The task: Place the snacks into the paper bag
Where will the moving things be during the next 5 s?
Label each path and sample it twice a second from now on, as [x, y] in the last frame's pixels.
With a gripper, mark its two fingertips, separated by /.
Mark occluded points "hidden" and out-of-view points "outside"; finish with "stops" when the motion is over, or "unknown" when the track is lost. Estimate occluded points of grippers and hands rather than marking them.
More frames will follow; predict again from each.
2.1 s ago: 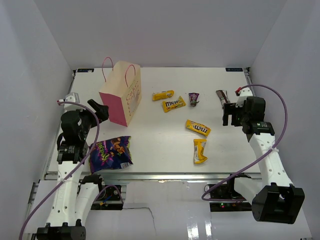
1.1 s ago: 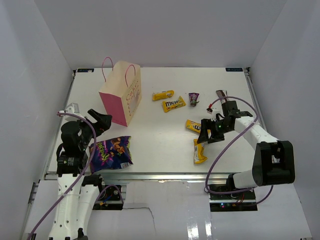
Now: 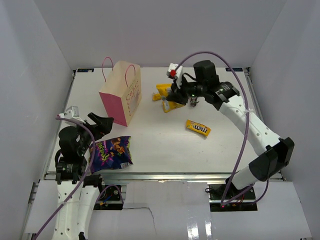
yellow candy packet: [167, 95] [111, 66] hidden hidden hidden hidden hidden hidden hidden hidden hidden
large purple snack bag: [110, 154] [110, 154] [110, 154] [110, 154] [110, 154] [110, 154] [108, 155] [112, 153] [133, 137] [130, 107] [130, 52]
robot's left gripper: [100, 124]/[112, 118] [100, 124]/[112, 119] [101, 126]/[113, 120] [111, 123]/[122, 119] [129, 137]/[143, 130] [119, 148]/[135, 146] [114, 151]/[124, 153] [121, 151]/[124, 151] [127, 132]/[131, 131] [130, 97]/[134, 96] [124, 40]/[129, 40]
robot's right gripper: [167, 98]/[167, 98] [114, 67]/[114, 67] [113, 66]/[114, 64] [123, 81]/[128, 70] [188, 132]/[194, 121] [195, 137]/[202, 128] [196, 137]/[204, 128] [198, 137]/[206, 128] [199, 136]/[207, 128] stops

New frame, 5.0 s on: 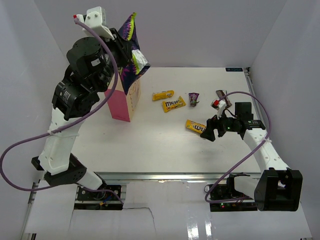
large purple snack bag: [131, 53] [118, 38] [114, 44] [124, 45] [127, 58] [121, 70] [130, 88] stops
yellow M&M's packet: [198, 128] [198, 128] [198, 128] [198, 128] [198, 128] [198, 128] [198, 128] [198, 128] [199, 127] [194, 131] [191, 131]
robot's left gripper: [125, 42]/[130, 41] [107, 22]/[113, 22] [108, 30]/[112, 30] [119, 31]/[123, 31] [121, 46]/[125, 46] [115, 57]/[119, 57] [103, 38]/[118, 36] [151, 87]/[163, 87] [166, 120]/[177, 116] [177, 129]/[186, 121] [186, 127]/[188, 125]
robot's right gripper: [201, 135]/[209, 127] [201, 134]/[210, 127] [203, 135]/[212, 127] [203, 136]/[212, 129] [204, 136]/[213, 129] [204, 136]/[213, 129] [204, 137]/[212, 129] [199, 138]/[203, 126] [202, 130]/[203, 128] [196, 132]/[197, 132] [192, 132]/[193, 131]

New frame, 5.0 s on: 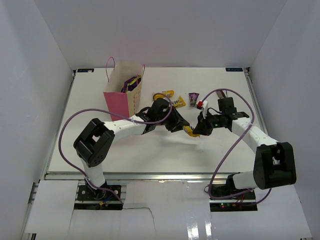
yellow M&M's packet: [191, 131] [174, 109] [135, 54] [132, 76] [138, 81] hidden [138, 82] [138, 82] [138, 82] hidden [138, 82]
brown chocolate bar: [223, 99] [223, 99] [223, 99] [223, 99] [223, 99] [224, 99] [211, 111] [198, 118] [188, 122] [159, 82] [132, 63]
robot's left gripper: [185, 128]/[189, 124] [184, 115]/[186, 114] [136, 52]/[138, 51] [124, 64]/[129, 63] [120, 61]/[136, 58] [144, 91]/[155, 89] [176, 110]/[186, 104] [186, 118]/[195, 111] [188, 115]/[190, 114] [165, 79]/[167, 79] [128, 51]/[130, 50]
robot's right gripper: [192, 132]/[193, 131] [195, 123]/[200, 115] [206, 118]/[212, 110] [212, 111]/[221, 105] [221, 100]/[232, 98] [227, 103]/[229, 102] [215, 116]/[216, 115] [195, 122]/[196, 122] [191, 123]/[196, 117] [193, 113]/[199, 104] [193, 114]/[199, 106]

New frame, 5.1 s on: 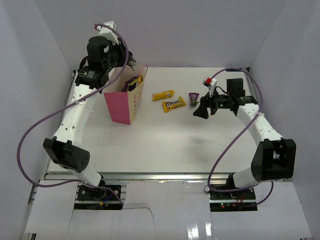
brown chocolate bar: [130, 61] [133, 86] [133, 86] [133, 86] [133, 86] [133, 86] hidden [133, 86] hidden hidden [133, 86]
small purple candy packet: [194, 100] [194, 100] [194, 100] [191, 107] [186, 120] [180, 124] [168, 109] [126, 72] hidden hidden hidden
robot's left gripper: [129, 54]/[132, 53] [124, 57]/[140, 56] [117, 81]/[131, 80] [150, 104]/[160, 101] [171, 120]/[181, 115] [179, 120]/[183, 118] [164, 98]/[166, 98] [119, 61]/[122, 61] [118, 70]/[121, 70] [113, 74]/[131, 75] [103, 96]/[120, 93]
robot's right gripper: [193, 113]/[200, 106] [197, 97]/[207, 96] [191, 104]/[196, 105] [196, 113]/[196, 113] [190, 125]/[190, 124] [184, 127]/[184, 126] [184, 119]/[186, 111] [184, 119]/[187, 111] [184, 119]/[188, 111] [173, 98]/[184, 95] [177, 102]/[176, 90]

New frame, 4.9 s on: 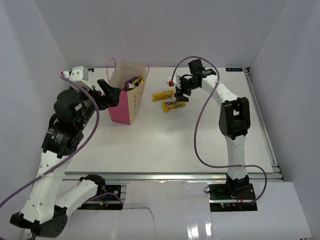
yellow M&M's packet: [174, 104] [174, 105] [178, 118] [175, 128] [174, 127] [171, 131] [168, 138] [167, 140] [165, 140] [140, 97] [113, 52]
robot's left gripper: [102, 91]/[120, 88] [124, 113]/[135, 107] [149, 125]/[159, 117] [167, 122]/[176, 115] [171, 120]/[174, 118] [161, 89]/[164, 88] [123, 47]/[126, 45] [119, 93]/[133, 90] [113, 111]/[127, 107] [96, 113]/[110, 108] [94, 118]/[106, 112]
robot's right gripper: [177, 101]/[176, 89] [177, 107]/[176, 103] [179, 121]/[179, 119] [176, 130]/[176, 129] [172, 125]/[173, 123] [178, 123]/[180, 115] [181, 120]/[183, 112] [170, 140]/[173, 128] [169, 137]/[170, 135] [145, 98]/[146, 96] [122, 56]/[123, 54]

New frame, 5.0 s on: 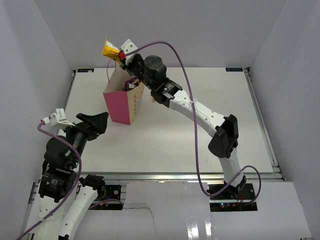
yellow M&M's packet: [113, 52] [123, 71] [132, 79] stops
slim yellow snack bar: [163, 95] hidden [163, 95] [163, 95] [163, 95] [164, 102] [168, 118] [166, 129] [161, 133] [159, 133] [158, 130]
robot's left gripper: [94, 118]/[106, 112] [95, 119]/[108, 113] [98, 119]/[110, 113] [108, 118]/[120, 113] [112, 121]/[124, 115] [116, 122]/[127, 115] [131, 132]/[138, 122] [153, 137]/[160, 128] [157, 137]/[162, 129] [160, 133]/[161, 130] [147, 114]/[149, 113]
robot's right gripper: [121, 55]/[123, 53] [125, 61]/[132, 53] [133, 55]/[142, 45] [171, 89]/[173, 76] [169, 99]/[170, 87] [163, 99]/[163, 93] [172, 117]/[172, 115] [165, 134]/[165, 132] [161, 135]/[162, 133] [161, 135]/[162, 131] [169, 131]/[171, 117]

